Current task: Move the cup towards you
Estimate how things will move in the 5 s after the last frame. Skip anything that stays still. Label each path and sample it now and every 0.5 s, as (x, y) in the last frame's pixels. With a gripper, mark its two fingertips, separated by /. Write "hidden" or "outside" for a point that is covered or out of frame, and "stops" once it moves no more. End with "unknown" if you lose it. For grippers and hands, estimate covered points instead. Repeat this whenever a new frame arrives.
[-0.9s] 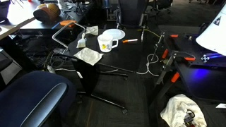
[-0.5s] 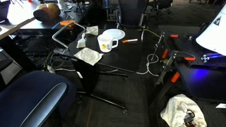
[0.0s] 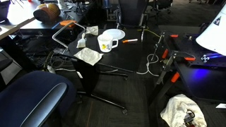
gripper: outside outside outside/(115, 2) (116, 11)/(115, 16) (113, 11)/(113, 17) (108, 22)/(106, 29) (107, 31)/(105, 38) (104, 36)/(102, 44) (103, 40)/(101, 48) (103, 42)/(102, 49) (104, 46)/(103, 49)

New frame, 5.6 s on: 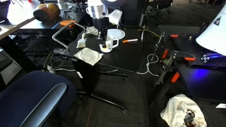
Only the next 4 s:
white mug with cartoon print: (107, 43) (115, 46) (126, 52) (130, 55) (131, 52) (132, 49) stops
gripper: (105, 47)/(104, 48) (112, 49)/(112, 51) (121, 56)/(121, 57) (125, 59)/(125, 60) (127, 56)/(126, 57) (127, 52)/(126, 53) (128, 49)/(123, 53) (129, 40)/(120, 48) (132, 26)/(123, 34)

